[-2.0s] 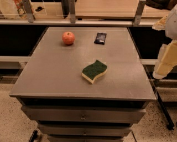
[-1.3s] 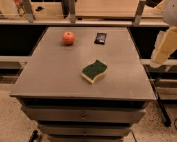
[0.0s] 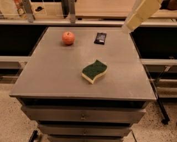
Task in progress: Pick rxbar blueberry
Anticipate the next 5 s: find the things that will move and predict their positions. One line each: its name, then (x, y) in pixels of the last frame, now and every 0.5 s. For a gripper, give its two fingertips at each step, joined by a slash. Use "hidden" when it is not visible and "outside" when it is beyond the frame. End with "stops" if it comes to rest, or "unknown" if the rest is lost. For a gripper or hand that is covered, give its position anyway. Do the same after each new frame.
robot gripper: (125, 31)/(136, 0) (118, 38)/(133, 10) (110, 45)/(131, 19) (105, 50)/(132, 28) (104, 46)/(136, 33) (103, 41)/(138, 36) (102, 38)/(138, 35) (100, 34)/(135, 33) (95, 26)/(130, 30) (91, 25)/(126, 29) (90, 23)/(122, 30)

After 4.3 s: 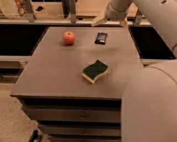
robot gripper: (92, 26)/(127, 29) (90, 24)/(123, 30) (89, 21)/(119, 31) (88, 23)/(117, 31) (84, 27)/(114, 32) (84, 28)/(114, 34) (86, 27)/(115, 35) (87, 27)/(115, 35) (86, 30)/(115, 35) (85, 33)/(114, 36) (85, 35)/(114, 38)

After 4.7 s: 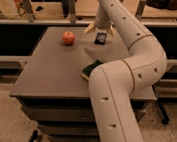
dark blue rxbar snack bar: (100, 38) (100, 38) (100, 38) (100, 38) (100, 38) (101, 38) (101, 37) (102, 35) (103, 31) (105, 28) (105, 26)
robot gripper: (85, 34)/(114, 37) (85, 35)/(114, 38) (87, 37)/(114, 39) (89, 39)/(112, 40) (91, 42)/(111, 42) (94, 42)/(108, 41) (95, 40)/(107, 40) (96, 37)/(107, 38) (97, 33)/(109, 34) (98, 30)/(110, 31) (99, 27)/(111, 29)

